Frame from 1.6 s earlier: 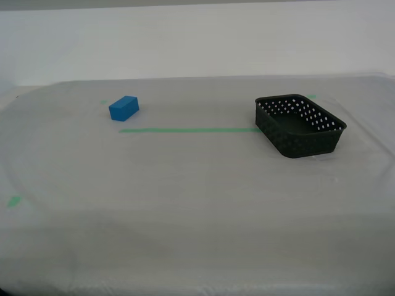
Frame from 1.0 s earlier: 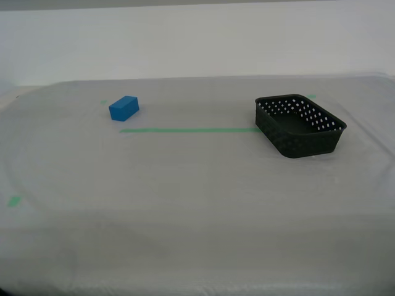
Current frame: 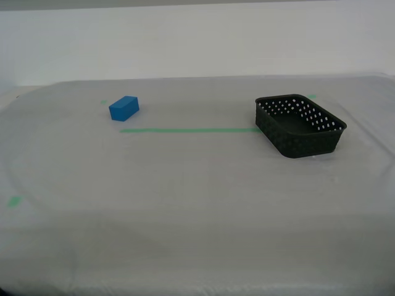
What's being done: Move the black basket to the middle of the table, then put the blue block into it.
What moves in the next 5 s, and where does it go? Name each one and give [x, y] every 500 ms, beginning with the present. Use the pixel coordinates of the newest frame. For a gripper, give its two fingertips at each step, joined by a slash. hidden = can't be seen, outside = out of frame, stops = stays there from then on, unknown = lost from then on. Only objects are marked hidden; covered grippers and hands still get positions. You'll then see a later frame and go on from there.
black robot gripper: outside outside outside outside outside outside [359, 41]/[366, 42] [356, 38]/[374, 38] [347, 36]/[378, 36] [331, 39]/[370, 37] [315, 53]/[351, 51]

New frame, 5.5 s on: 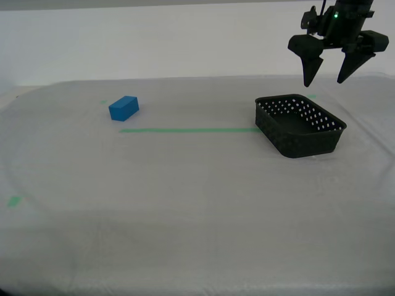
black perforated basket: [299, 126] [299, 126] [299, 126] [300, 126] [303, 126] [301, 125] [301, 125] [298, 125] [294, 125] [289, 124] [287, 108]
black robot gripper: [307, 86]/[339, 83] [300, 107]/[332, 102] [296, 125]/[325, 118] [299, 131]/[323, 124] [305, 128]/[316, 124] [310, 123]/[314, 122] [310, 123]/[314, 122] [308, 123]/[312, 122] [306, 123]/[310, 122] [304, 123]/[308, 123] [304, 108]/[307, 107]

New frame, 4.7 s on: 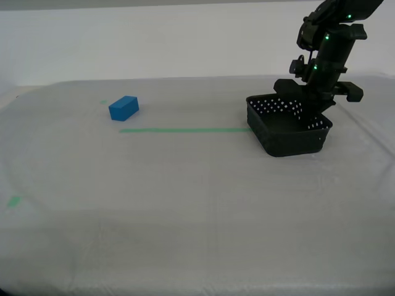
black perforated basket: [288, 124] [287, 97] [274, 84] [258, 73] [241, 62] [227, 57] [218, 65] [215, 81] [212, 106] [212, 110] [213, 117]
black robot gripper: [303, 123]/[307, 123] [304, 97]/[308, 97] [295, 83]/[298, 83] [283, 72]/[286, 72] [271, 61]/[275, 61] [258, 58]/[262, 58] [249, 63]/[253, 63] [245, 79]/[248, 79] [238, 103]/[241, 103] [238, 107]/[241, 107] [239, 113]/[242, 113]

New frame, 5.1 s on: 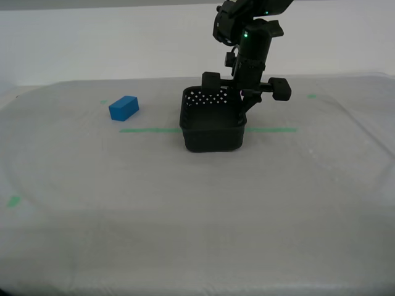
black robot gripper: [239, 115]/[243, 115] [236, 117]/[240, 117] [237, 119]/[241, 119] [234, 120]/[243, 120] [228, 120]/[248, 121] [222, 121]/[253, 123] [221, 121]/[253, 122] [219, 120]/[253, 121] [221, 108]/[256, 109] [223, 96]/[260, 97] [227, 82]/[266, 83]

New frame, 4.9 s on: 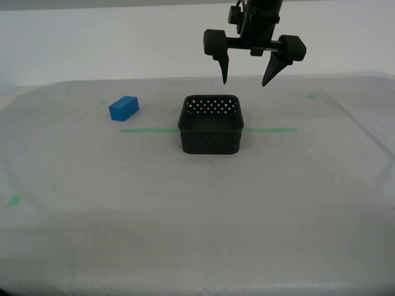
black robot gripper: [225, 84]/[263, 86] [234, 76]/[276, 77] [256, 39]/[301, 39] [300, 40]/[343, 41] [344, 41]/[386, 42] [346, 47]/[390, 49] [340, 55]/[383, 57] [336, 60]/[379, 62] stops

